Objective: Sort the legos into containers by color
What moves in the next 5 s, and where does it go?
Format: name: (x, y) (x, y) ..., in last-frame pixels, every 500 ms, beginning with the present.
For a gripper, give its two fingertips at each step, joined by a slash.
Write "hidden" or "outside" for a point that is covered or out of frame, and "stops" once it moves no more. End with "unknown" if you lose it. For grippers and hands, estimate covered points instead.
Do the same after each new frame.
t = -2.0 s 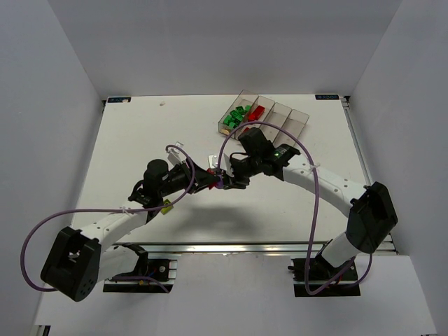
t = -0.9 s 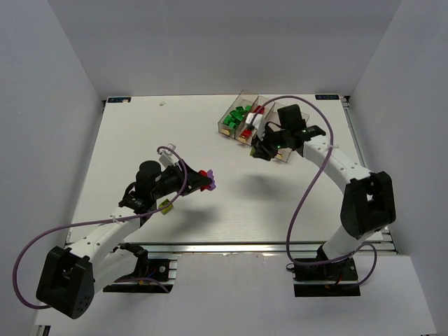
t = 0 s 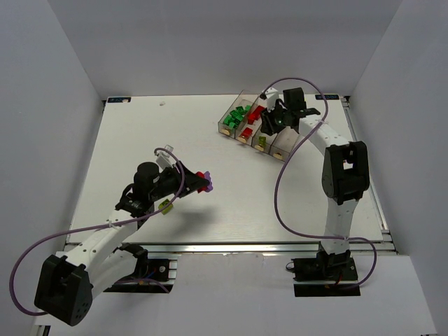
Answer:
purple scalloped lego piece: (208, 181) (209, 178) (209, 178) (209, 178) (209, 178) (211, 178) (213, 178) (213, 179) (216, 182) (224, 180) (272, 140)
robot's right gripper: (262, 131)/(267, 127) (263, 132)/(272, 127) (258, 134)/(269, 123) (244, 158)/(240, 146) (222, 174)/(216, 164) (214, 175)/(209, 167) (210, 173)/(207, 170) (211, 175)/(208, 172) (217, 179)/(214, 175) (235, 164)/(236, 160) (283, 126)/(288, 123)

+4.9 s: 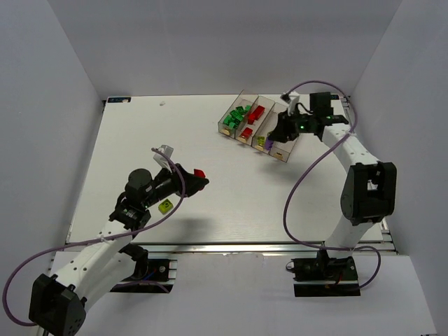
purple scalloped lego piece: (269, 142) (284, 133) (284, 141) (283, 146) stops
red lego brick: (199, 178) (204, 173) (216, 152) (237, 134) hidden hidden hidden (248, 123) stops
robot's left gripper: (204, 178)/(208, 180) (208, 173)/(212, 174) (219, 154)/(224, 154) (241, 129)/(246, 129) (250, 120)/(257, 120) (245, 118)/(257, 120) (225, 121)/(225, 121) (157, 157)/(175, 151) (123, 174)/(142, 164) (116, 185)/(134, 173) (116, 186)/(134, 174)
robot's right gripper: (268, 138)/(272, 135) (286, 126)/(292, 124) (285, 133)/(294, 129) (285, 126)/(300, 117) (286, 139)/(286, 139) (284, 140)/(287, 137) (275, 171)/(278, 149) (234, 210)/(225, 194) (185, 209)/(176, 195) (174, 212)/(165, 198) (172, 211)/(164, 199)

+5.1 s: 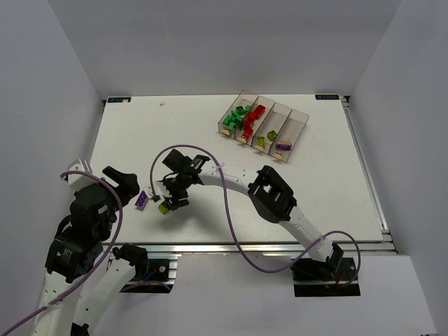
lime green square brick: (165, 207) (165, 209) (197, 191) (248, 138) (268, 127) (271, 131) stops
purple rectangular brick: (142, 200) (142, 200) (142, 200) (142, 200) (142, 200) (142, 200) (142, 200) (142, 200) (142, 200) (144, 200) (153, 204)
robot's left gripper: (116, 186)/(134, 174) (119, 183)/(137, 171) (132, 177)/(149, 167) (149, 172)/(166, 164) (151, 176)/(168, 168) (153, 180)/(170, 171) (149, 188)/(167, 179) (136, 190)/(157, 184) (136, 199)/(156, 196) (144, 199)/(157, 197) (163, 196)/(170, 194)
robot's right gripper: (172, 210)/(164, 197) (170, 209)/(166, 202) (205, 192)/(203, 184) (263, 138)/(266, 133) (269, 130)/(274, 126) (267, 133)/(276, 125) (266, 127)/(268, 123) (263, 154)/(264, 148) (263, 153)/(264, 148) (268, 155)/(270, 149) (271, 149)/(272, 147)

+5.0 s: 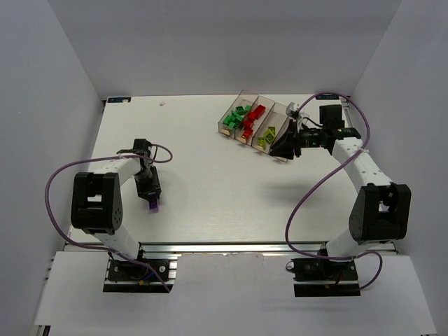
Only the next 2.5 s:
purple rectangular brick: (153, 204) (210, 180) (258, 154) (286, 138) (289, 137) (290, 136)
robot's left gripper: (151, 199)/(159, 197) (210, 175)/(216, 173) (282, 132)/(287, 132) (285, 128)/(291, 128) (282, 128)/(294, 129) (229, 121)/(250, 123)
robot's right gripper: (269, 153)/(270, 148) (282, 139)/(282, 139) (306, 133)/(306, 133) (310, 139)/(310, 139) (307, 142)/(312, 138) (306, 143)/(323, 135)

